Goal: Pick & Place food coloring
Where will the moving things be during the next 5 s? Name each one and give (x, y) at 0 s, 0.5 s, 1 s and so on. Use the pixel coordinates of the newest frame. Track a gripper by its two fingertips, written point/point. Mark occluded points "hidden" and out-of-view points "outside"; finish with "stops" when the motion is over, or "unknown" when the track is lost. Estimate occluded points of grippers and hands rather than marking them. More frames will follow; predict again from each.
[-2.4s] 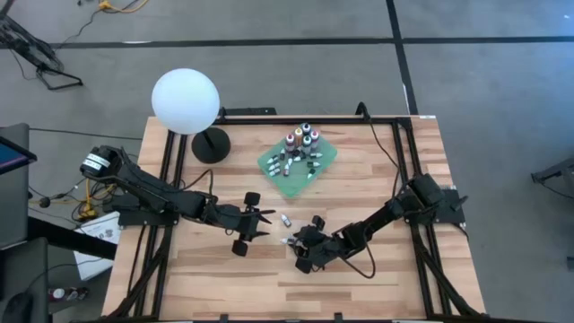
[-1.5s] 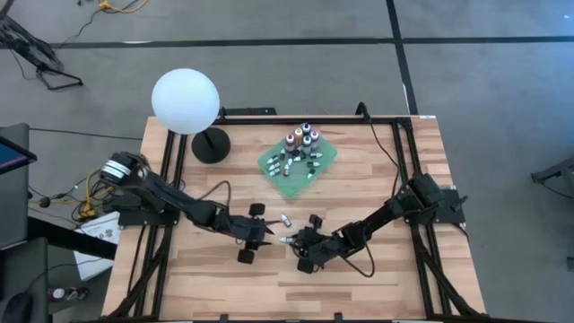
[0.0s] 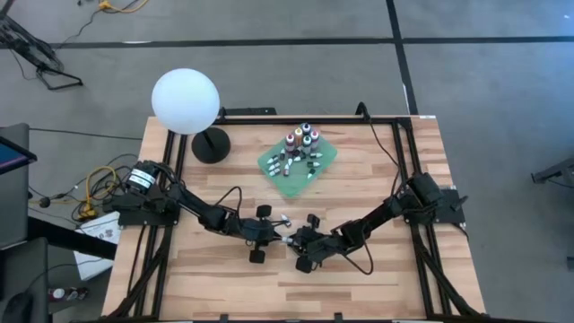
small food coloring bottle: (290, 240) (290, 241) (290, 241) (294, 234) (296, 204) (298, 170) (300, 171) stops
robot's left gripper: (281, 238)/(281, 239) (281, 238)/(281, 239) (281, 234)/(280, 238) (266, 218)/(266, 223) (268, 221)/(268, 226) (269, 221)/(269, 227) (270, 221)/(270, 226) (278, 217)/(277, 222) (289, 219)/(287, 224) stops
robot's right gripper: (288, 244)/(290, 237) (288, 245)/(290, 239) (289, 243)/(290, 239) (290, 239)/(291, 235) (295, 197)/(297, 192) (296, 171)/(298, 168) (296, 167)/(300, 161) (294, 182)/(297, 172) (310, 220)/(310, 207) (317, 237)/(317, 225) (326, 241)/(327, 230)

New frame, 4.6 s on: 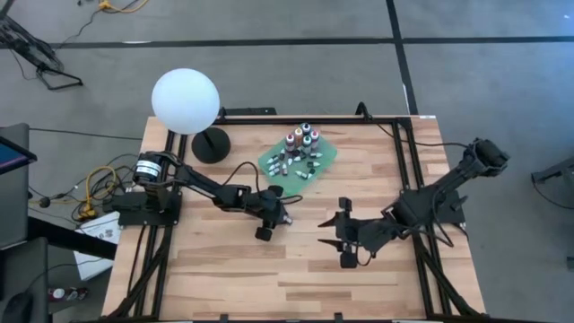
small food coloring bottle: (286, 221) (286, 221) (290, 224) (302, 204) (293, 165) (290, 169) stops
robot's left gripper: (286, 216)/(284, 223) (285, 219)/(284, 224) (290, 224)/(289, 227) (305, 203)/(305, 206) (287, 161)/(287, 164) (285, 157)/(286, 163) (285, 168)/(285, 176) (258, 169)/(258, 180) (229, 176)/(229, 186) (223, 178)/(224, 188) (220, 180)/(220, 190)
robot's right gripper: (319, 239)/(318, 227) (328, 240)/(329, 229) (331, 235)/(333, 225) (331, 234)/(333, 225) (331, 233)/(333, 223) (330, 231)/(333, 221) (326, 222)/(329, 211) (322, 193)/(324, 182) (336, 180)/(338, 170) (351, 183)/(352, 173) (357, 187)/(357, 176)

